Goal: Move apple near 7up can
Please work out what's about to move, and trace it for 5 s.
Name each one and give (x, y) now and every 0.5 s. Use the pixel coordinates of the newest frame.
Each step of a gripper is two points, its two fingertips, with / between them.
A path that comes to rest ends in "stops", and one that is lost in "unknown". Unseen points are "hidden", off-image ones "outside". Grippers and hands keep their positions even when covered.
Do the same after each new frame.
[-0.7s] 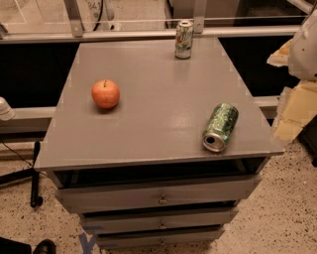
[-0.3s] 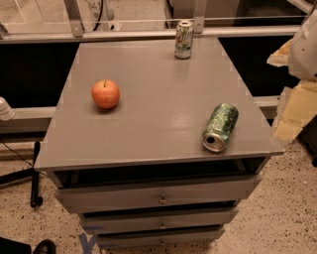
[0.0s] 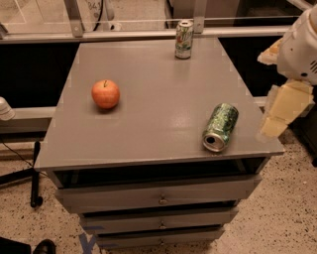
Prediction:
red apple: (105, 94) (105, 94) (105, 94) (105, 94) (105, 94) (105, 94) (105, 95) (118, 87) (134, 74) (149, 64) (160, 63)
robot gripper: (263, 137)/(259, 59) (214, 131)/(220, 62) (173, 126)/(187, 66) (138, 123)/(157, 71) (108, 122)/(130, 74) (86, 119)/(110, 78) (89, 107)/(101, 83) (104, 95)/(114, 73) (121, 81)/(131, 59) (137, 72)/(147, 48) (148, 71)/(158, 48)

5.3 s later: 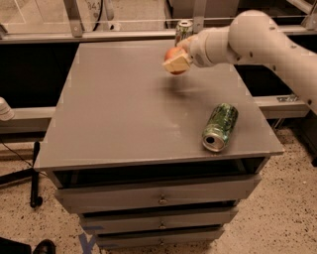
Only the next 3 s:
red apple: (177, 61) (181, 55) (188, 50) (190, 52) (191, 53) (193, 55) (194, 56)
robot gripper: (165, 66)/(175, 46) (170, 61)/(180, 42) (177, 56)/(187, 37) (179, 57)/(189, 38) (179, 60)/(191, 39) (180, 63)/(193, 39) (180, 65)/(195, 40)

